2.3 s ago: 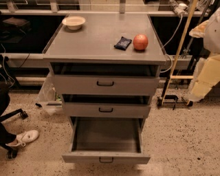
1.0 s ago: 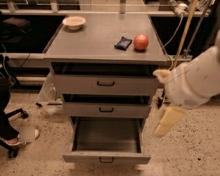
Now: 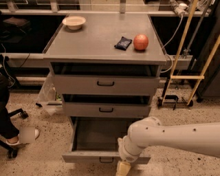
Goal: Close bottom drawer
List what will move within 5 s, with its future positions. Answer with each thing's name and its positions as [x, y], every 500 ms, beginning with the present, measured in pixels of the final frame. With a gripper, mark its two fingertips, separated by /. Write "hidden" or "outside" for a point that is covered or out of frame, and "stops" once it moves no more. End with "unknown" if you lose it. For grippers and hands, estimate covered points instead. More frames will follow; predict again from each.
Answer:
grey drawer with black handle: [107, 140] [107, 140] [107, 140] [107, 140] [107, 140] [107, 140] [107, 140] [107, 138] [107, 134] [107, 128] [107, 123]
robot gripper with yellow fingers: [119, 175]/[119, 140] [120, 175]/[122, 149] [121, 175]/[122, 152] [125, 175]/[128, 154] [128, 175]/[132, 159] [129, 175]/[134, 164] [127, 175]/[131, 162] [123, 174]/[127, 158] [120, 168]/[125, 148] [116, 161]/[121, 139] [113, 158]/[118, 136]

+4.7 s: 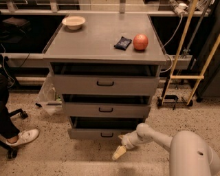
robot gripper with yellow fingers: [113, 159]/[119, 136] [112, 156]/[118, 135] [112, 148]/[118, 129] [112, 142]/[120, 124] [113, 141]/[122, 123] [113, 141]/[123, 122] [123, 136]/[137, 119] [123, 140]/[139, 124] [122, 143]/[136, 126] [118, 139]/[130, 122] [118, 137]/[128, 120]

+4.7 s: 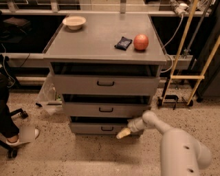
robot gripper with yellow fingers: [117, 137]/[128, 120] [118, 137]/[129, 120] [119, 137]/[129, 120] [126, 145]/[140, 129] [131, 155]/[147, 141] [135, 156]/[153, 141] [139, 157]/[158, 141] [140, 144]/[163, 130] [142, 131]/[170, 121] [143, 132]/[172, 122] outside

